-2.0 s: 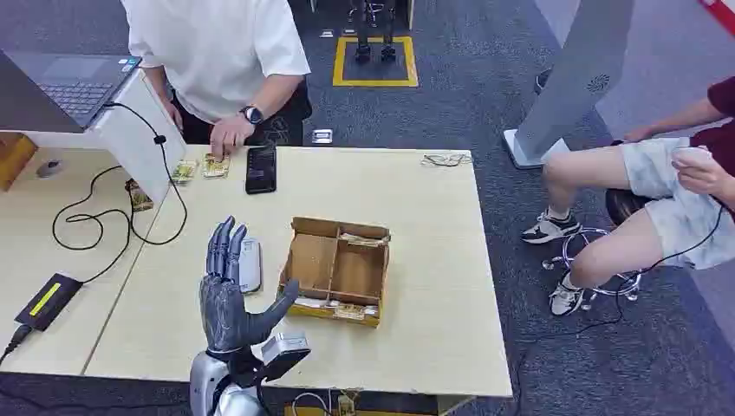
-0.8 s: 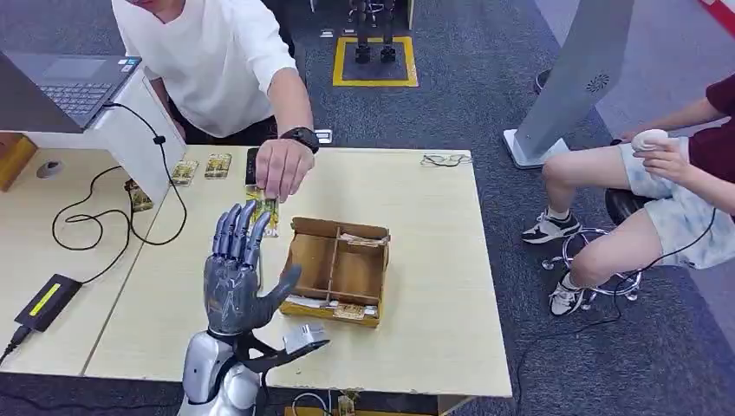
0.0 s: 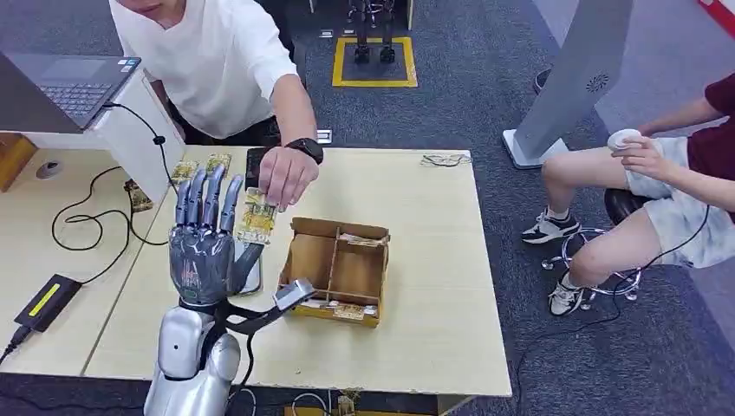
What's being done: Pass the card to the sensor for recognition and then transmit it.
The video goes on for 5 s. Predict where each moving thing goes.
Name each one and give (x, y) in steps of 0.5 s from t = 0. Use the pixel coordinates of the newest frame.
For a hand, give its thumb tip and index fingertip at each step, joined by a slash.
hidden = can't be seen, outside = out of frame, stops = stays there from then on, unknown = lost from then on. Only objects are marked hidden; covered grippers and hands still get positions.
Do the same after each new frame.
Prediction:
white handheld controller: (627, 145) (633, 144) (634, 146) (625, 154) (611, 164) (603, 169) (599, 173) (595, 176) (598, 178) (604, 188) (615, 209)
robot hand: (257, 244)/(239, 177) (261, 234)/(235, 168) (270, 229)/(259, 202) (269, 228)/(266, 217) (267, 232)/(266, 221) (272, 237)/(272, 226) (278, 241)/(276, 231) (282, 245)/(278, 236) (278, 246)/(276, 236) (271, 245)/(268, 235) (252, 244)/(249, 235)
human hand with wristwatch on the left: (262, 188)/(272, 206) (263, 184)/(274, 199) (265, 191)/(275, 205) (269, 181)/(278, 194) (269, 162)/(273, 185) (272, 168)/(279, 190) stops
human hand holding controller on the right: (626, 139)/(612, 154) (630, 139)/(618, 152) (631, 142)/(619, 153) (623, 151)/(613, 162) (610, 162)/(601, 172) (603, 165)/(593, 176) (599, 168)/(590, 178) (597, 170)/(588, 180) (600, 173)/(592, 182) (607, 182)/(599, 191) (617, 198)/(612, 212)

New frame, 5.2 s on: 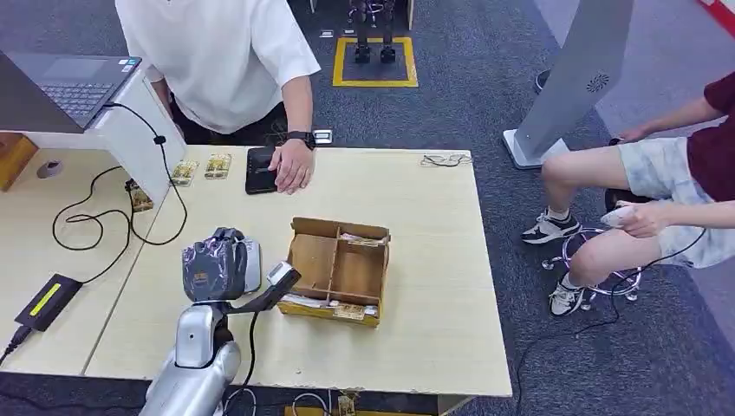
white handheld controller: (621, 218) (626, 233) (623, 236) (619, 237) (617, 237) (623, 224) (634, 188) (621, 150) (606, 129) (605, 142) (608, 171)
robot hand: (242, 245)/(239, 236) (220, 255)/(216, 246) (202, 268)/(198, 258) (204, 279)/(200, 269) (212, 289)/(207, 279) (212, 290)/(208, 279) (216, 268)/(212, 258) (213, 233)/(211, 223) (213, 199)/(211, 189) (226, 185)/(224, 175) (241, 199)/(239, 189)
human hand with wristwatch on the left: (271, 169)/(277, 188) (271, 169)/(277, 188) (271, 169)/(277, 188) (271, 169)/(277, 188) (271, 169)/(277, 188) (271, 169)/(277, 188) (244, 193)/(253, 213) (231, 218)/(235, 237) (234, 230)/(238, 247) (239, 230)/(239, 248) (242, 230)/(242, 252)
human hand holding controller on the right: (622, 205)/(619, 222) (625, 218)/(623, 236) (623, 222)/(619, 240) (620, 223)/(616, 240) (619, 225)/(614, 238) (625, 211)/(621, 228) (635, 182)/(626, 196) (621, 146)/(609, 159) (606, 124)/(594, 137) (605, 138)/(594, 151) (608, 167)/(599, 178)

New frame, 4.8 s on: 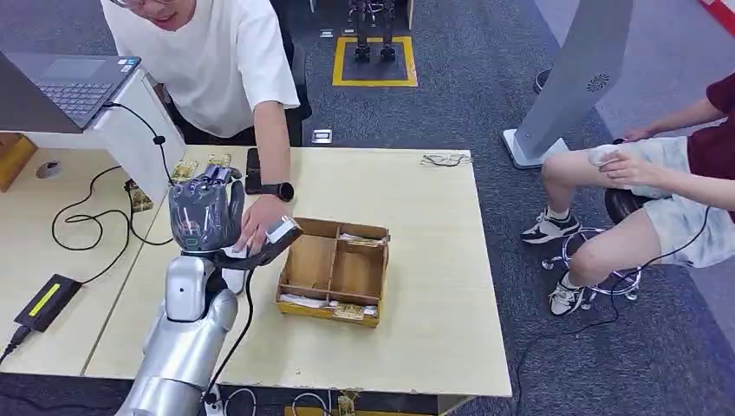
yellow printed card: hidden hidden hidden hidden hidden hidden (250, 241) (251, 223) (252, 204) (212, 162) (189, 169)
white handheld controller: (609, 161) (606, 185) (606, 191) (605, 192) (613, 172) (621, 153) (629, 133) (629, 134) (628, 135) (651, 143) (697, 150)
robot hand: (238, 184)/(235, 174) (246, 222)/(243, 213) (255, 260)/(253, 249) (266, 271)/(265, 261) (264, 263)/(263, 252) (261, 255)/(260, 244) (258, 247)/(257, 236) (259, 230)/(255, 215) (260, 213)/(253, 194) (271, 232)/(248, 173) (275, 253)/(243, 196)
human hand with wristwatch on the left: (240, 229)/(235, 249) (246, 231)/(252, 256) (246, 236)/(248, 249) (252, 236)/(254, 248) (249, 232)/(255, 247) (247, 228)/(256, 245) (245, 224)/(257, 244) (247, 208)/(257, 224) (249, 193)/(257, 205) (211, 142)/(213, 155) (192, 144)/(187, 155)
human hand holding controller on the right: (608, 157)/(598, 169) (608, 182)/(599, 191) (608, 186)/(599, 195) (606, 187)/(599, 198) (614, 168)/(605, 179) (621, 148)/(611, 160) (628, 129)/(617, 141) (627, 130)/(615, 142) (626, 131)/(614, 143) (650, 140)/(635, 151) (693, 145)/(677, 155)

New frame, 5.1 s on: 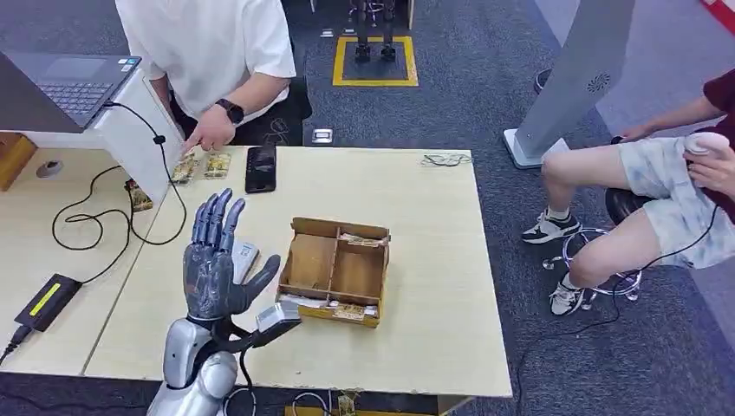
divided cardboard box: (334, 272) (334, 272) (334, 272) (330, 266) (320, 271) stops
white handheld controller: (706, 152) (703, 146) (699, 141) (693, 135) (666, 135) (647, 136) (631, 140) (624, 146) (618, 154) (619, 159) (624, 162)
robot hand: (276, 257)/(242, 200) (286, 285)/(258, 229) (296, 312)/(275, 258) (332, 334)/(321, 281) (358, 349)/(372, 300) (363, 343)/(387, 294) (361, 331)/(387, 279) (360, 328)/(385, 275) (353, 327)/(380, 274) (344, 327)/(368, 273) (333, 323)/(352, 266)
human hand with wristwatch on the left: (188, 145)/(181, 155) (234, 173)/(233, 186) (279, 201)/(285, 218) (283, 215)/(286, 227) (278, 219)/(279, 228) (271, 219)/(274, 225) (294, 217)/(303, 225) stops
human hand holding controller on the right: (702, 146)/(686, 156) (698, 141)/(683, 151) (693, 135)/(680, 145) (687, 129)/(675, 141) (662, 128)/(649, 137) (644, 128)/(630, 135) (627, 133)/(615, 141) (620, 138)/(608, 146) (614, 147)/(603, 155) (615, 152)/(605, 160) (620, 153)/(609, 160)

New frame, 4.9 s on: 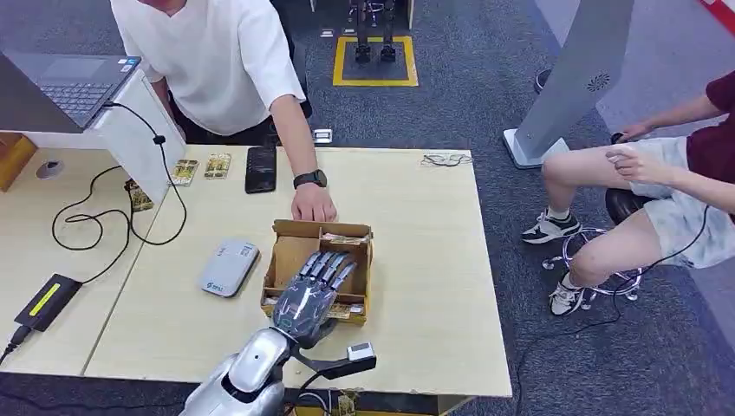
yellow printed card: (335, 310) (335, 309) (334, 308) (334, 308) (334, 308) (330, 315) (325, 318) (325, 316) (322, 305) (320, 295) (313, 255)
divided cardboard box: (318, 272) (318, 271) (318, 270) (318, 270) (318, 270) (319, 273) (323, 283) (323, 285) (326, 291) stops
white handheld controller: (622, 161) (630, 165) (638, 168) (642, 167) (642, 167) (642, 166) (647, 160) (667, 134) (675, 122) (653, 108) (616, 105)
robot hand: (334, 323)/(354, 265) (330, 322)/(346, 266) (326, 322)/(339, 268) (320, 334)/(336, 285) (319, 332)/(332, 295) (316, 325)/(321, 311) (316, 322)/(319, 311) (314, 317)/(318, 307) (309, 292)/(320, 284) (303, 279)/(317, 271) (292, 241)/(307, 231)
human hand with wristwatch on the left: (293, 216)/(302, 225) (293, 215)/(302, 224) (293, 214)/(302, 223) (294, 214)/(302, 223) (293, 214)/(302, 223) (294, 215)/(303, 224) (296, 219)/(308, 228) (296, 220)/(308, 228) (296, 220)/(307, 230) (320, 205)/(316, 220) (335, 204)/(337, 236)
human hand holding controller on the right: (619, 153)/(608, 160) (626, 155)/(615, 162) (634, 158)/(622, 165) (638, 157)/(627, 163) (638, 157)/(628, 164) (639, 157)/(630, 165) (644, 150)/(634, 159) (662, 126)/(649, 137) (670, 115)/(657, 124) (649, 101)/(636, 111) (614, 97)/(602, 108)

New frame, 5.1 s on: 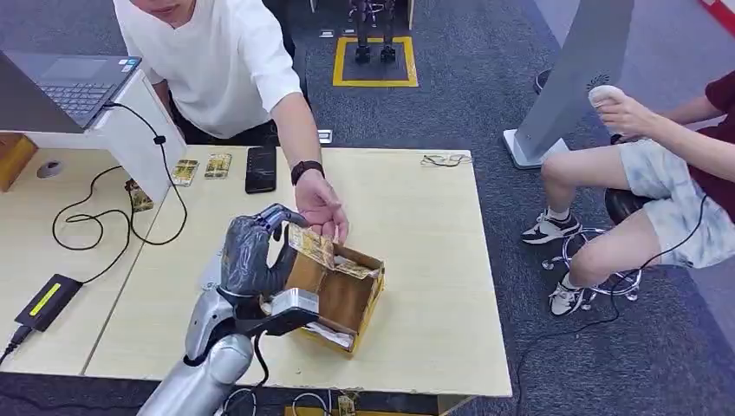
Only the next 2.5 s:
yellow printed card: (311, 246) (312, 230) (309, 218) (304, 207) (248, 162) (185, 178)
white handheld controller: (609, 105) (588, 115) (586, 116) (590, 114) (608, 114) (647, 138)
robot hand: (289, 232)/(304, 222) (291, 215)/(304, 206) (293, 209)/(300, 199) (294, 207)/(295, 194) (302, 223)/(299, 163) (304, 223)/(294, 161)
human hand with wristwatch on the left: (338, 205)/(341, 241) (344, 195)/(345, 235) (330, 199)/(334, 227) (310, 207)/(320, 219) (249, 149)/(255, 160) (187, 152)/(187, 164)
human hand holding controller on the right: (606, 97)/(595, 108) (586, 106)/(576, 118) (585, 107)/(573, 117) (588, 106)/(575, 114) (605, 107)/(590, 113) (643, 130)/(627, 134)

